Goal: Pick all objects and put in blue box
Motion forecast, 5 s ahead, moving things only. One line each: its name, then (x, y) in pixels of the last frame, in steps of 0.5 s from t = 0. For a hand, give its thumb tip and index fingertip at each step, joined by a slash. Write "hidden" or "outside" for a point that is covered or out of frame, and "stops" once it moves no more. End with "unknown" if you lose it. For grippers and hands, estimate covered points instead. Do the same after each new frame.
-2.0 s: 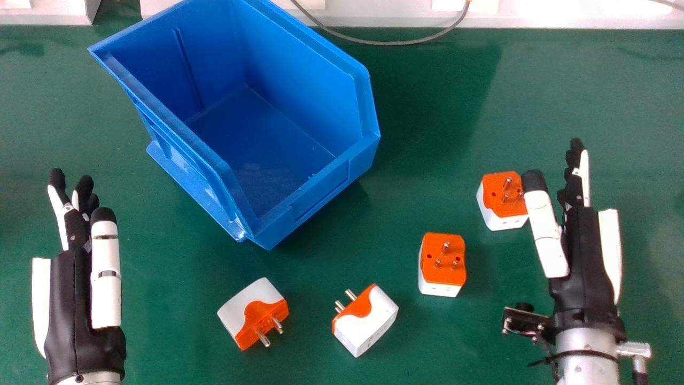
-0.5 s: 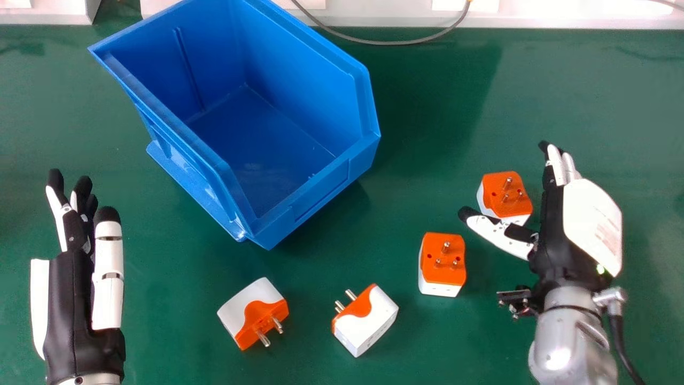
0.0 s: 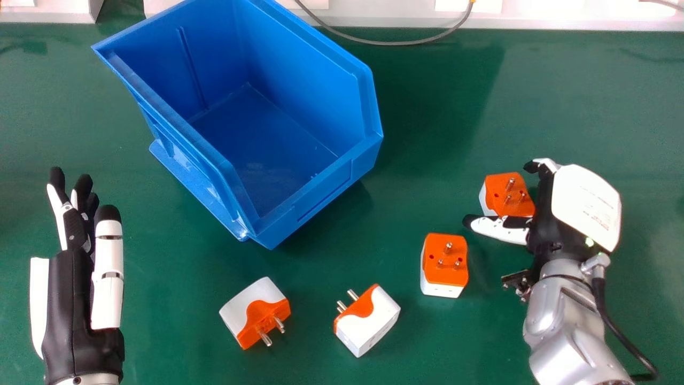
orange and white plug adapter: (504, 200) (511, 195) (512, 194) (526, 189) (524, 192) (520, 207) (490, 159) (384, 134) (298, 112) (267, 105) (260, 111)
left robot hand: (108, 211)/(57, 171) (104, 215)/(55, 176) (107, 218)/(51, 180) (111, 218)/(55, 181) (111, 219)/(51, 184) (114, 217)/(52, 181) (112, 216)/(51, 180) (113, 219)/(52, 183) (115, 221)/(54, 185) (116, 224)/(55, 188) (117, 228)/(54, 193)
right robot hand: (467, 221)/(528, 167) (473, 206)/(538, 156) (473, 204)/(539, 152) (501, 206)/(538, 171) (501, 213)/(534, 173) (492, 229)/(531, 185) (460, 188)/(502, 130) (360, 170)/(388, 101) (282, 148)/(298, 79) (259, 139)/(267, 74) (255, 138)/(260, 78)

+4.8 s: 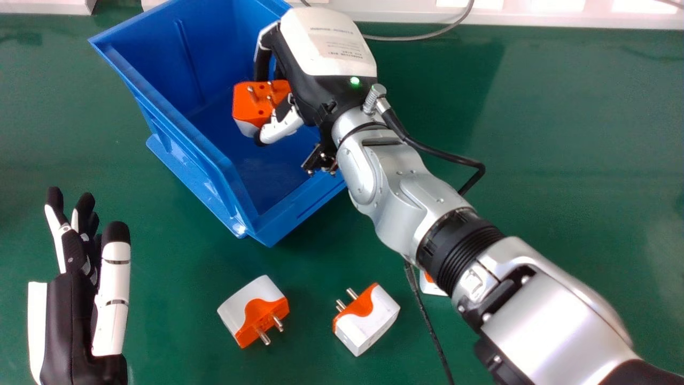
orange and white plug adapter: (261, 109) (258, 114) (256, 125) (258, 155) stops
left robot hand: (116, 227)/(55, 191) (117, 230)/(53, 196) (118, 232)/(52, 198) (121, 227)/(54, 190) (123, 220)/(62, 182) (128, 217)/(69, 179) (133, 215)/(74, 176) (131, 214)/(71, 174) (127, 214)/(67, 174) (124, 216)/(65, 176) (120, 216)/(60, 176)
right robot hand: (259, 140)/(260, 79) (250, 134)/(260, 76) (238, 125)/(255, 66) (211, 104)/(236, 33) (203, 84)/(231, 17) (315, 140)/(339, 56) (408, 201)/(428, 103) (419, 268)/(440, 171) (422, 287)/(440, 197) (427, 294)/(439, 206) (431, 295)/(436, 214)

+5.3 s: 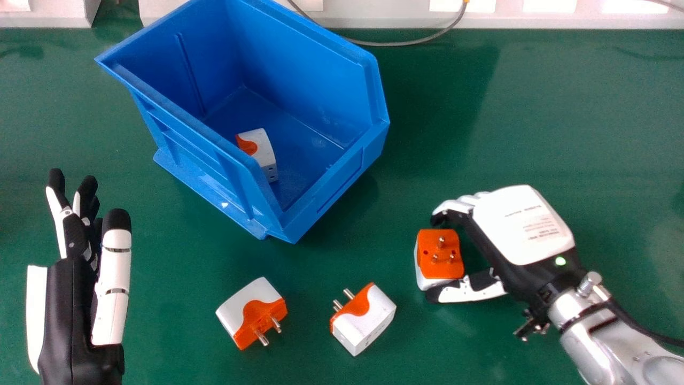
orange and white plug adapter: (439, 259) (442, 244) (444, 229) (426, 185) (373, 124) (317, 106) (260, 88) (259, 103) (252, 120) (268, 129) (311, 130)
left robot hand: (118, 214)/(57, 173) (118, 209)/(58, 168) (119, 204)/(60, 163) (119, 202)/(59, 161) (117, 206)/(53, 167) (112, 212)/(48, 172) (107, 217)/(42, 178) (102, 219)/(39, 179) (106, 216)/(43, 175) (108, 213)/(43, 172) (106, 206)/(43, 167)
right robot hand: (430, 295)/(435, 221) (434, 281)/(436, 207) (438, 267)/(437, 193) (421, 225)/(417, 147) (372, 167)/(363, 83) (323, 148)/(305, 67) (274, 129)/(248, 52) (277, 140)/(247, 68) (267, 158)/(240, 87) (272, 162)/(244, 90) (269, 156)/(230, 63)

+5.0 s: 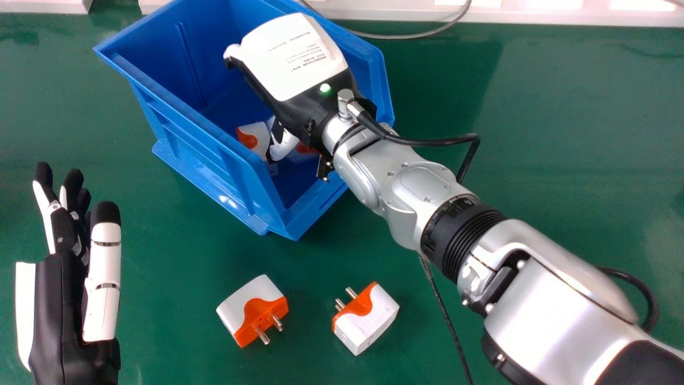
left robot hand: (106, 206)/(43, 167) (111, 206)/(47, 166) (117, 203)/(53, 161) (123, 207)/(60, 166) (121, 207)/(59, 166) (118, 205)/(55, 165) (116, 203)/(52, 163) (117, 201)/(50, 160) (114, 195)/(45, 153) (111, 196)/(42, 154) (108, 194)/(41, 153)
right robot hand: (269, 156)/(230, 63) (281, 133)/(237, 29) (342, 186)/(325, 68) (398, 300)/(378, 188) (396, 338)/(370, 224) (380, 352)/(348, 233) (374, 362)/(338, 248) (386, 366)/(344, 270) (382, 364)/(335, 275) (377, 362)/(328, 277) (369, 361)/(329, 303)

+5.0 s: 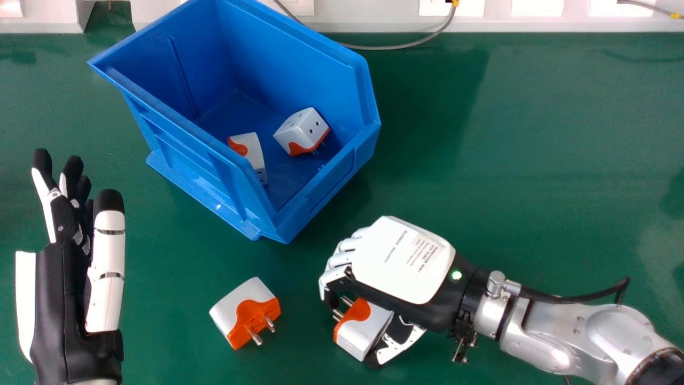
orange and white plug adapter: (258, 155) (258, 155) (258, 155) (258, 155) (258, 155) (258, 155) (258, 155) (258, 155) (258, 155) (252, 154) (243, 153)
orange and white plug adapter: (363, 324) (361, 325) (373, 318) (396, 285) (376, 212) (312, 110) (269, 88) (269, 97) (273, 109) (277, 124) (282, 141)
left robot hand: (108, 195)/(42, 153) (105, 192)/(37, 150) (104, 192)/(37, 151) (107, 191)/(40, 152) (110, 193)/(42, 154) (111, 197)/(45, 157) (108, 202)/(42, 162) (105, 202)/(38, 163) (102, 202)/(35, 163) stops
right robot hand: (370, 361)/(329, 303) (366, 361)/(325, 305) (376, 355)/(338, 294) (391, 323)/(364, 259) (367, 252)/(343, 181) (302, 152)/(278, 75) (268, 124)/(241, 57) (272, 133)/(244, 70) (277, 145)/(250, 84) (288, 158)/(261, 85) (304, 173)/(277, 75)

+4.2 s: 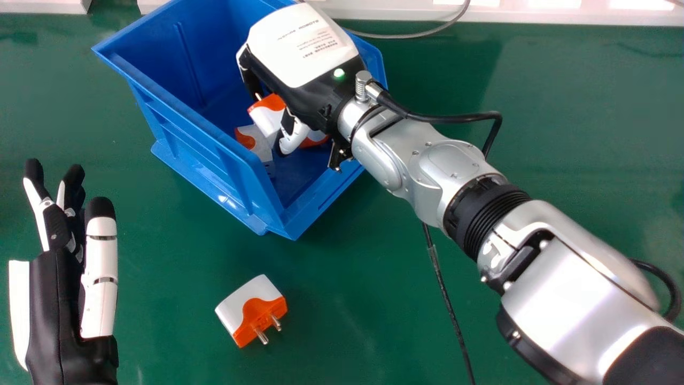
orange and white plug adapter: (258, 155) (248, 154) (238, 152) (231, 151) stops
orange and white plug adapter: (275, 114) (279, 132) (284, 150) (287, 164) stops
left robot hand: (100, 202)/(33, 164) (102, 203)/(33, 164) (104, 203)/(32, 164) (106, 203)/(33, 165) (110, 204)/(40, 165) (114, 204)/(46, 166) (109, 207)/(39, 168) (102, 210)/(30, 171) (94, 209)/(23, 169) stops
right robot hand: (280, 150)/(253, 91) (296, 165)/(269, 81) (311, 180)/(284, 70) (325, 210)/(295, 83) (330, 297)/(290, 188) (336, 384)/(284, 293) (289, 384)/(203, 300) (240, 382)/(167, 297) (253, 374)/(190, 291) (269, 369)/(214, 292) (269, 366)/(221, 293)

